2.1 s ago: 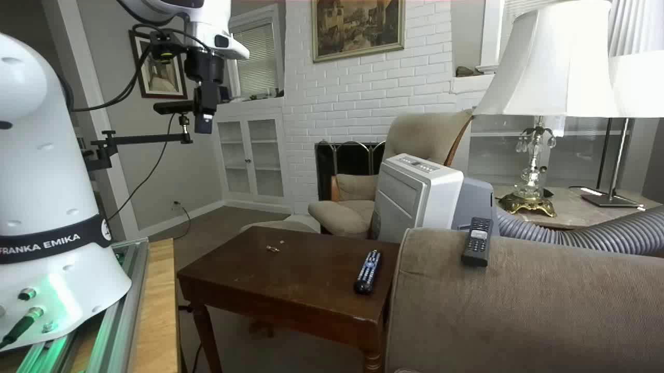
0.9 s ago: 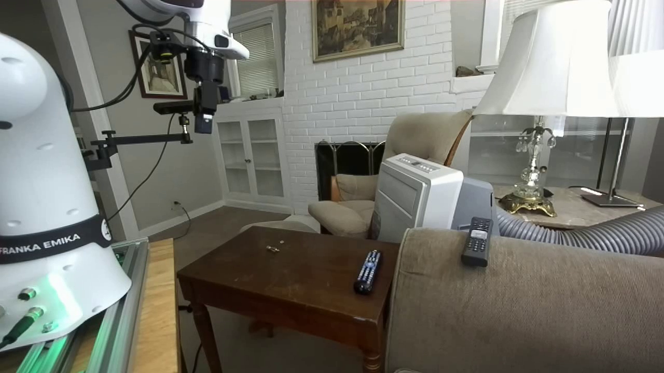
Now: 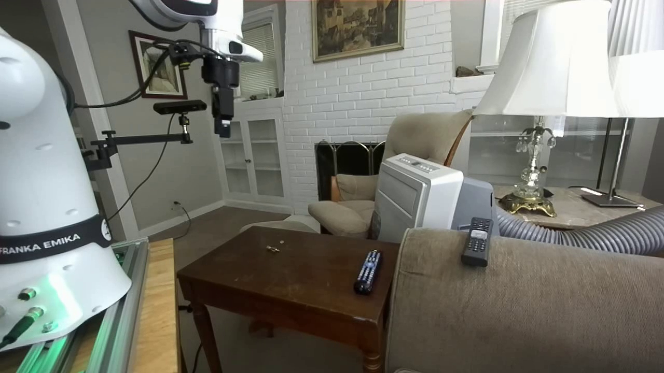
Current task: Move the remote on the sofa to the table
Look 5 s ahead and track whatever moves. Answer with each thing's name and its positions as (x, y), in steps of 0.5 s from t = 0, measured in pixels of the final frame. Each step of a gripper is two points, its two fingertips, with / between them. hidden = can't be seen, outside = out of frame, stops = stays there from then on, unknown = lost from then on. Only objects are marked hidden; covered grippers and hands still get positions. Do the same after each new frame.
gripper: (226, 137)/(221, 134) (281, 134)/(275, 128) (343, 123)/(331, 118) (344, 125)/(332, 119) (397, 136)/(377, 133) (455, 153)/(428, 152) (483, 173)/(453, 172) (483, 175)/(451, 174) (502, 199)/(462, 198) (499, 233)/(459, 226) (499, 235)/(459, 229)

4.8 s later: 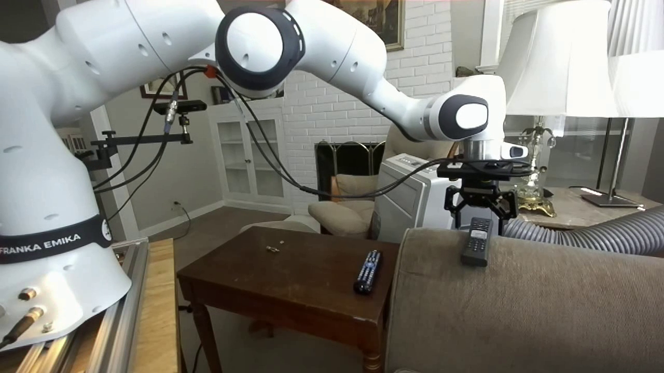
black remote with grey buttons: (477, 241) (477, 241) (476, 240) (483, 225) (489, 210) (490, 190) (487, 167) (476, 160) (467, 159) (447, 157) (439, 156)
gripper: (500, 233)/(460, 228) (496, 242)/(456, 236) (488, 252)/(461, 247) (486, 245)/(464, 241) (500, 228)/(476, 225) (510, 189)/(487, 187) (491, 173)/(469, 171) (480, 164)/(459, 163) (475, 165)/(454, 163) (455, 162)/(433, 160) (449, 161)/(427, 159)

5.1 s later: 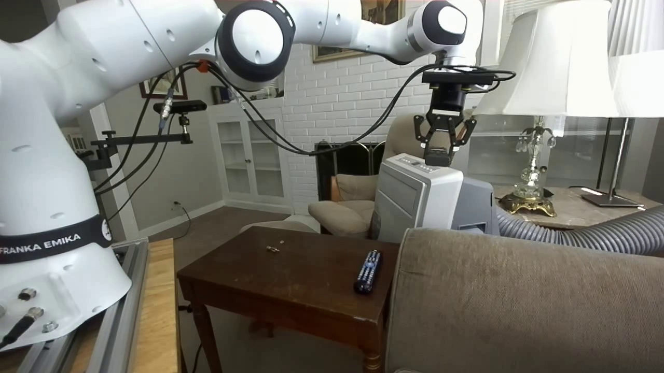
black remote with grey buttons: (439, 156) (427, 165) (416, 173) (405, 182) (407, 185) (404, 194) (401, 205) (405, 205) (411, 203) (437, 182) (452, 174)
gripper: (449, 162)/(427, 159) (437, 171)/(417, 168) (412, 188)/(394, 182) (411, 190)/(394, 185) (416, 192)/(400, 189) (416, 201)/(399, 198) (411, 212)/(395, 209) (413, 213)/(398, 209) (415, 209)/(399, 205) (447, 182)/(427, 179) (464, 176)/(443, 173)

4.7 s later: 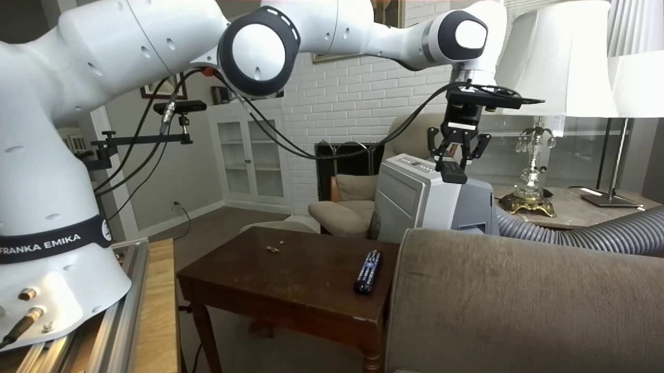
black remote with grey buttons: (451, 172) (453, 175) (450, 181) (455, 197) (468, 207) (486, 192) (488, 176) (474, 170) (469, 170) (491, 149) (490, 119)
gripper: (460, 174)/(439, 172) (462, 178)/(441, 175) (462, 178)/(441, 175) (453, 212)/(432, 206) (483, 215)/(459, 208) (500, 208)/(476, 203) (513, 185)/(489, 183) (479, 181)/(457, 175) (480, 183)/(457, 176) (508, 161)/(481, 155) (505, 133)/(478, 128)

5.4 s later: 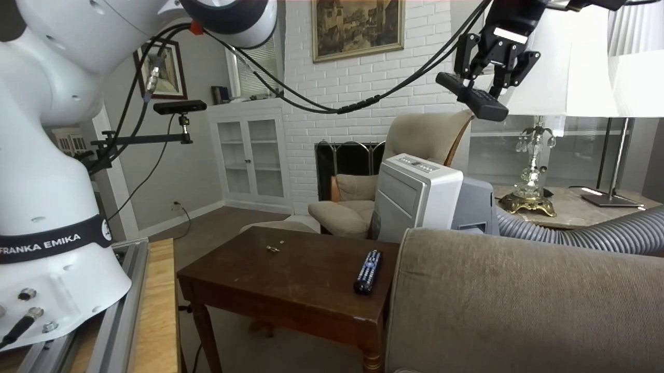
black remote with grey buttons: (471, 96) (460, 84) (450, 71) (436, 61) (411, 59) (386, 56) (370, 60) (378, 80) (375, 108) (358, 139) (346, 157)
gripper: (488, 109)/(464, 104) (487, 105)/(463, 99) (481, 95)/(458, 91) (451, 69)/(434, 63) (420, 58)/(409, 51) (391, 66)/(382, 60) (383, 68)/(374, 61) (391, 77)/(381, 71) (388, 121)/(378, 116) (368, 149)/(360, 144) (358, 168)/(352, 163)

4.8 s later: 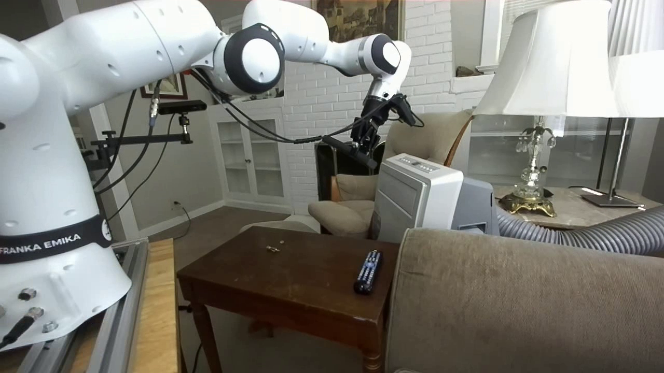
black remote with grey buttons: (350, 152) (341, 164) (338, 166) (343, 164) (353, 172) (355, 200) (357, 229) (357, 229) (349, 237) (344, 247) (341, 252)
gripper: (361, 161)/(354, 156) (351, 173)/(346, 170) (348, 174)/(343, 171) (353, 171)/(345, 169) (362, 178)/(351, 177) (362, 206)/(351, 205) (366, 234)/(353, 232) (366, 235)/(353, 234) (358, 243)/(345, 241) (352, 253)/(339, 249) (350, 258)/(333, 253)

